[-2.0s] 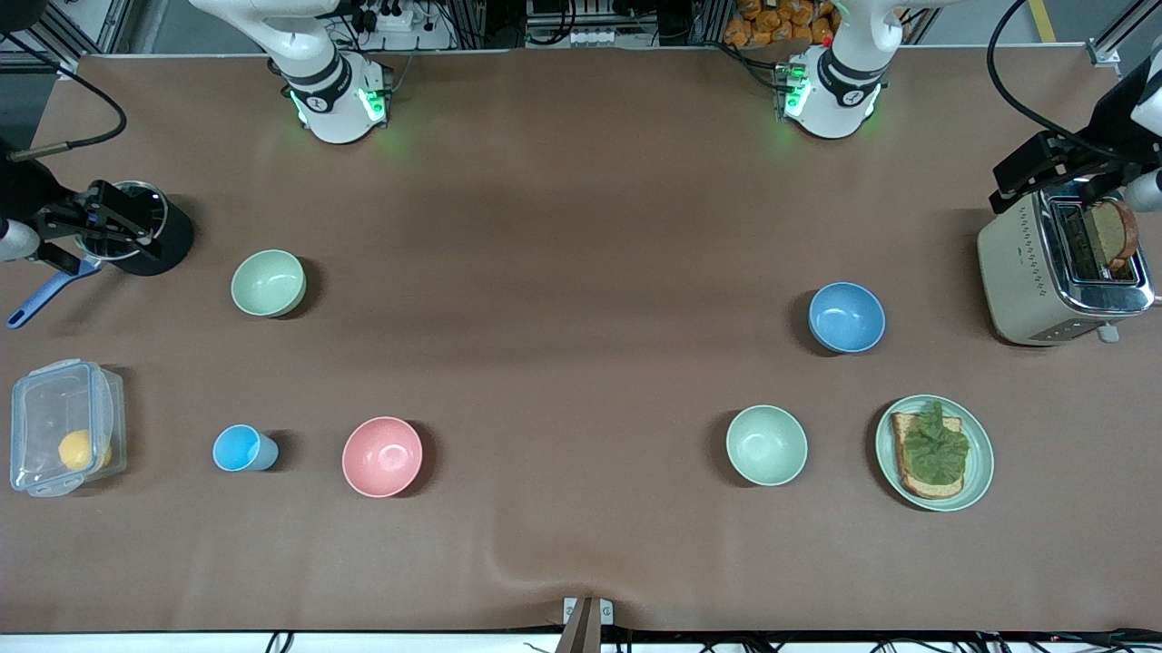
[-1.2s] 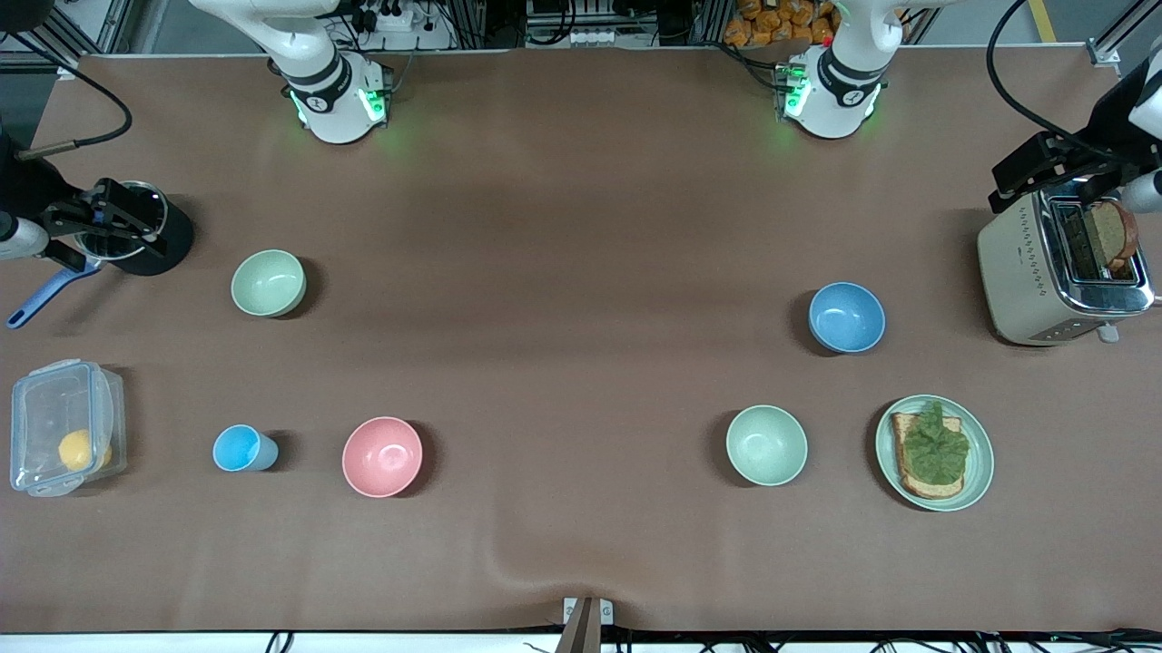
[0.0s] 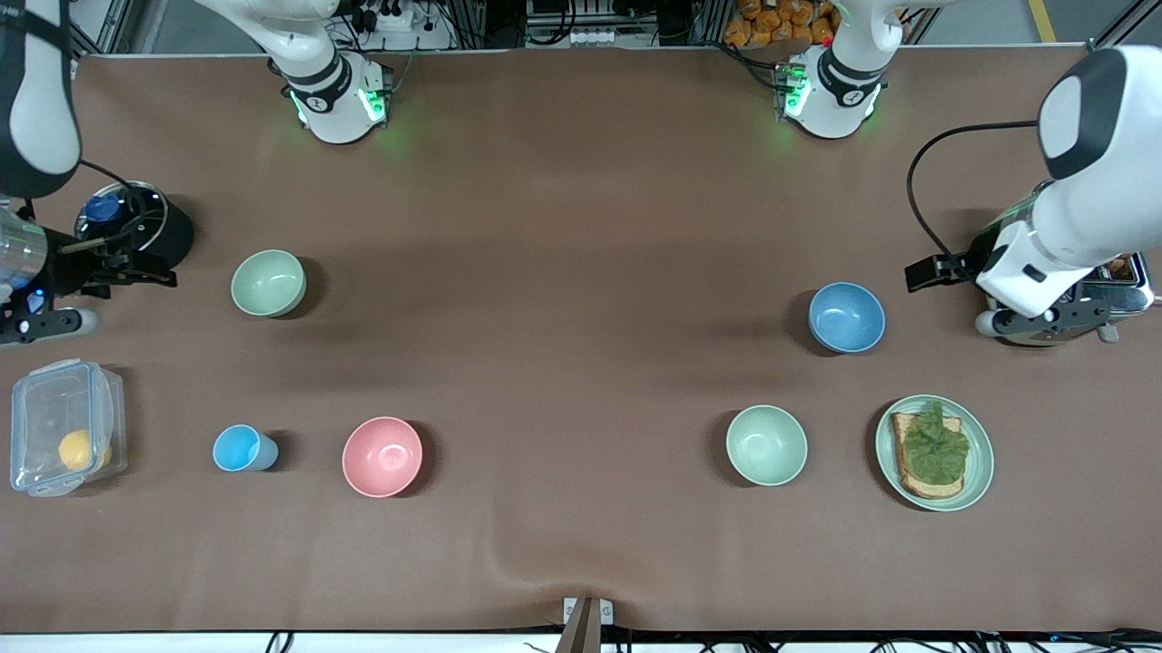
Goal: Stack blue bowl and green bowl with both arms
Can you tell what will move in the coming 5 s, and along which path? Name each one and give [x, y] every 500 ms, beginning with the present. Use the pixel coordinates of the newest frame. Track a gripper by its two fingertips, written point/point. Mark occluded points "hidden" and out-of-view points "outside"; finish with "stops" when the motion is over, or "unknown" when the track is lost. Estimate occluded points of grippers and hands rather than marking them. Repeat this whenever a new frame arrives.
green bowl: [269, 283] [269, 283] [269, 283] [269, 283] [273, 283] [281, 282] [305, 279] [378, 268] [459, 256] [541, 257] [586, 258]
blue bowl: [846, 317] [846, 317] [846, 317] [846, 317] [845, 323] [841, 335] [835, 349] [837, 353] [830, 350] [793, 341] [755, 335]
robot's left gripper: [911, 287]/[973, 280] [891, 299]/[948, 291] [869, 308]/[919, 300] [856, 320]/[901, 314] [854, 321]/[888, 317] [868, 323]/[871, 323] [869, 348]/[872, 348] [879, 357]/[882, 357] [873, 353]/[876, 353] [843, 341]/[846, 341] [790, 331]/[793, 331]
robot's right gripper: [111, 291]/[172, 280] [139, 284]/[192, 275] [171, 290]/[209, 283] [203, 293]/[234, 289] [222, 294]/[243, 291] [239, 291]/[241, 291] [274, 282]/[275, 281] [336, 260]/[338, 261] [430, 239]/[431, 240] [522, 236]/[524, 237] [563, 241]/[564, 242]

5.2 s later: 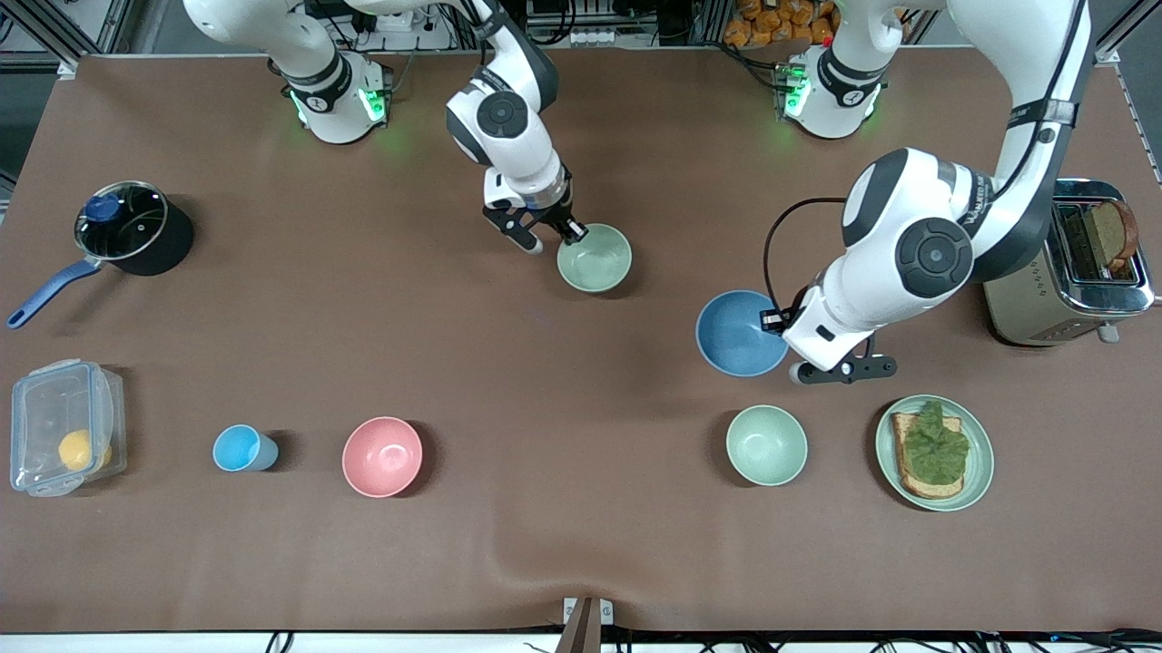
blue bowl: [743, 334] [720, 335] [702, 333] [683, 328] [660, 319] [639, 294] [624, 272] [614, 259] [605, 260] stops
robot's left gripper: [781, 330]/[785, 330] [757, 333]/[760, 333] [743, 332]/[746, 332] [721, 323]/[724, 323] [696, 312]/[699, 311] [666, 286]/[668, 285] [660, 261]/[663, 261] [648, 254]/[651, 253] [636, 254]/[638, 254] stops
robot's right gripper: [569, 241]/[570, 242] [577, 246]/[583, 251] [562, 238]/[589, 266] [544, 253]/[558, 293] [548, 260]/[554, 303] [557, 260]/[563, 302] stops

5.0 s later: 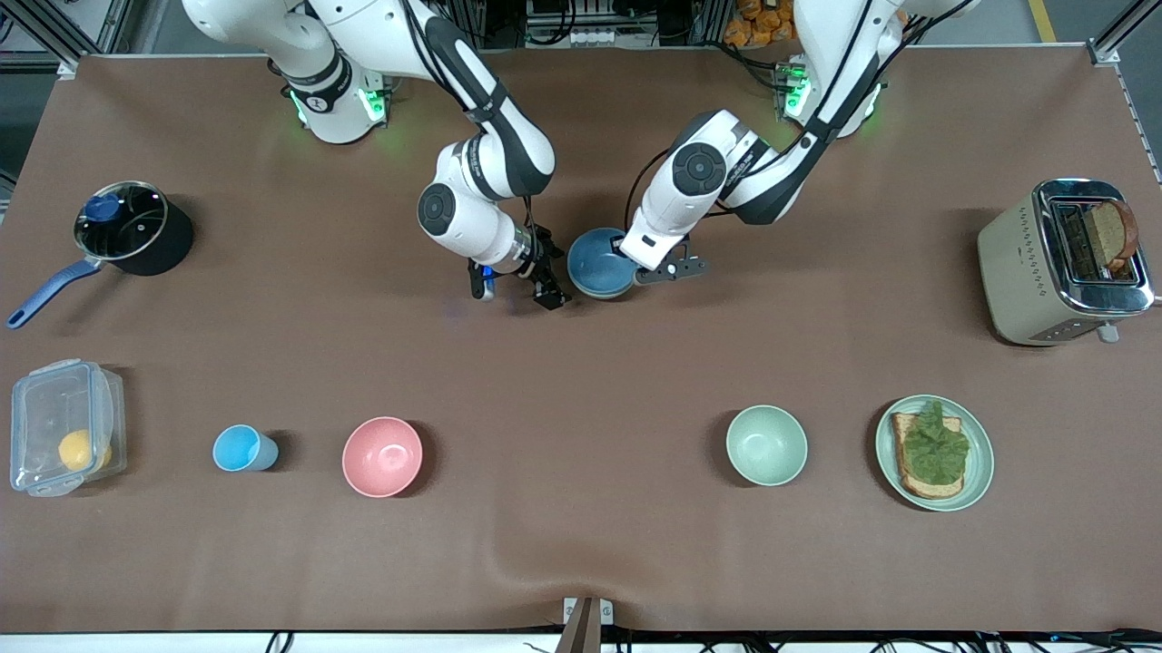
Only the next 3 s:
robot's left gripper: [632, 257]/[638, 256] [618, 275]/[655, 269] [718, 281]/[768, 263] [811, 275]/[869, 253] [909, 274]/[974, 256] [956, 235]/[1027, 222] [969, 224]/[1047, 214]
robot's right gripper: [560, 257]/[567, 299] [557, 257]/[564, 298] [532, 256]/[542, 297] [468, 245]/[485, 288] [381, 236]/[407, 279] [260, 246]/[291, 280] [175, 270]/[215, 293]

